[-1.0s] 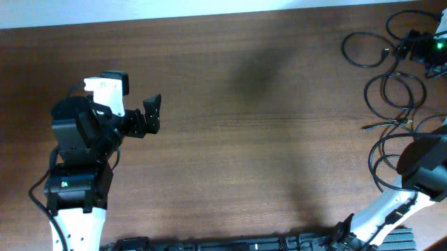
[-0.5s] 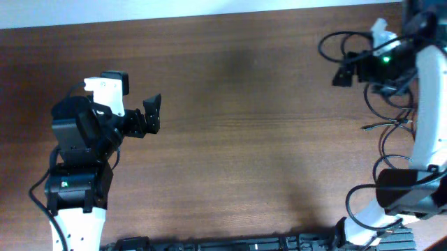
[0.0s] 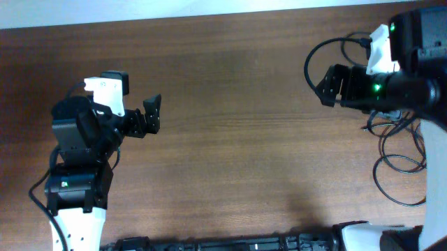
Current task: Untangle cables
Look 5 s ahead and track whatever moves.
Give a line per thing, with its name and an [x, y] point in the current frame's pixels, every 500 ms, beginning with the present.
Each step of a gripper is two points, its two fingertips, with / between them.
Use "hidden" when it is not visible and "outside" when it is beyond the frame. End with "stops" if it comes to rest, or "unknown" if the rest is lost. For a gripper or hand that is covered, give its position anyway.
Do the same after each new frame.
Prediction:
robot's left gripper: [119, 92]/[159, 96] [120, 92]/[159, 96] [120, 92]/[159, 96] [120, 92]/[159, 96] [120, 92]/[159, 96] [120, 92]/[159, 96] [120, 93]/[159, 97] [125, 106]/[164, 114] [115, 124]/[159, 131] [106, 139]/[149, 139] [120, 149]/[157, 147]
robot's right gripper: [318, 90]/[360, 100] [320, 102]/[359, 105] [316, 120]/[351, 117] [315, 134]/[350, 134] [325, 133]/[362, 135] stops

